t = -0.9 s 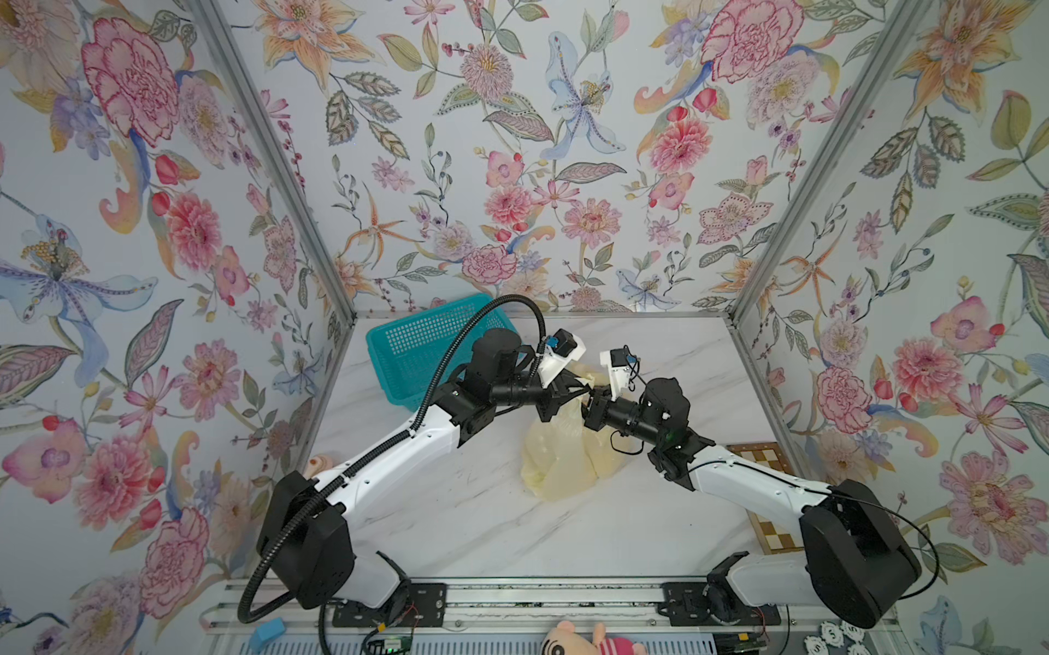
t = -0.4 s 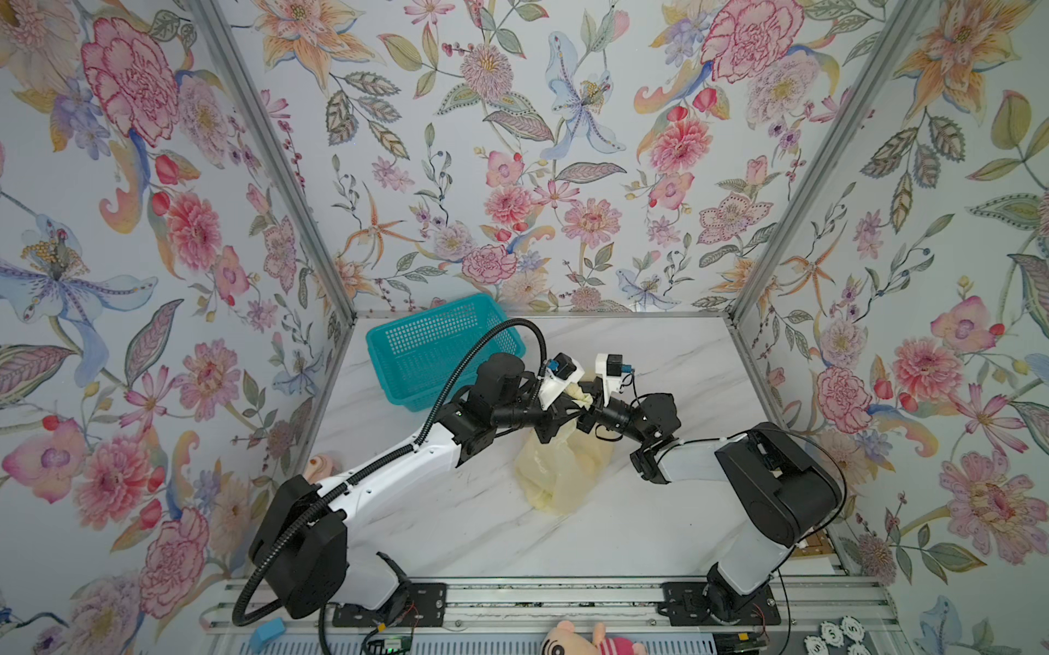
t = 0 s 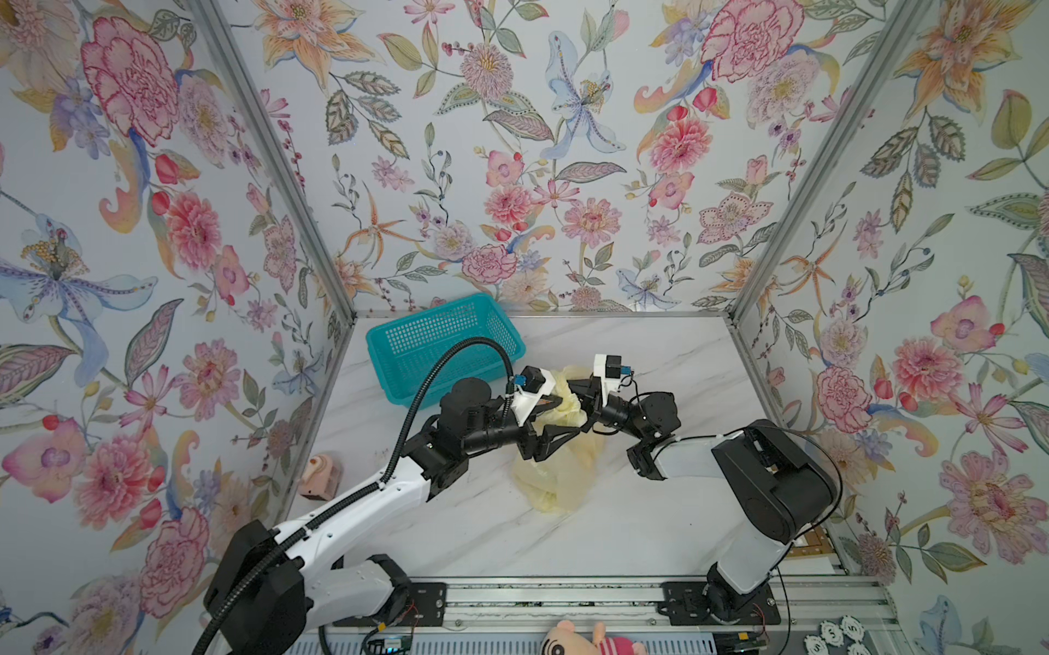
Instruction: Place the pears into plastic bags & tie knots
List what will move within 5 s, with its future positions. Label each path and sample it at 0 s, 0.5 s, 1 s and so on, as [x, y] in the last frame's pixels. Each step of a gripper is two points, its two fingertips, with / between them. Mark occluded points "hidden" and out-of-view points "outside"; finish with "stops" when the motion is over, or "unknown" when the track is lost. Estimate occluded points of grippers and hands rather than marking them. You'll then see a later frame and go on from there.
robot's left gripper: [562, 402]/[579, 430] [530, 387]/[542, 400] [542, 394]/[549, 402] [553, 384]/[558, 389] [542, 369]/[555, 382] [535, 390]/[544, 398] stops
robot's right gripper: [549, 384]/[549, 384] [543, 394]/[543, 394] [540, 400]/[540, 400] [533, 410]/[533, 410] [535, 396]/[535, 396] [534, 394]/[534, 394] [542, 389]/[544, 379] [566, 408]/[570, 392] [539, 421]/[556, 394] [548, 420]/[569, 397] [558, 413]/[558, 413]

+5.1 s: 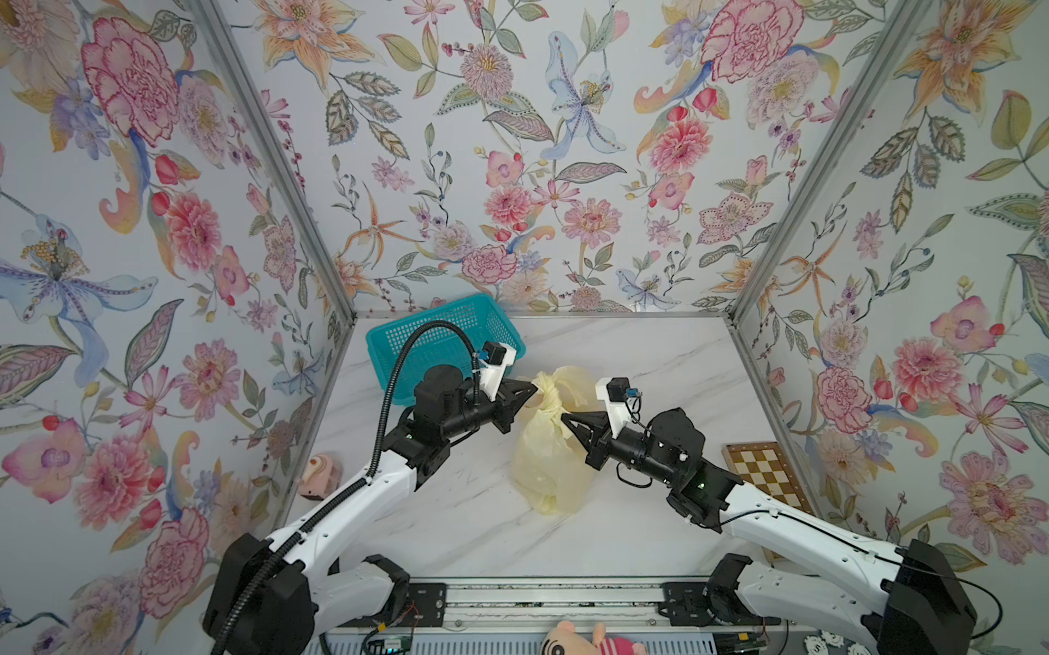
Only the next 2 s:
robot's left gripper: [537, 387]/[537, 387] [466, 379]/[467, 379] [449, 412]/[462, 411] [381, 412]/[424, 402] [371, 412]/[413, 410]
robot's right gripper: [563, 413]/[563, 413] [634, 401]/[634, 401] [650, 421]/[659, 420] [690, 396]/[733, 401] [671, 407]/[711, 408]

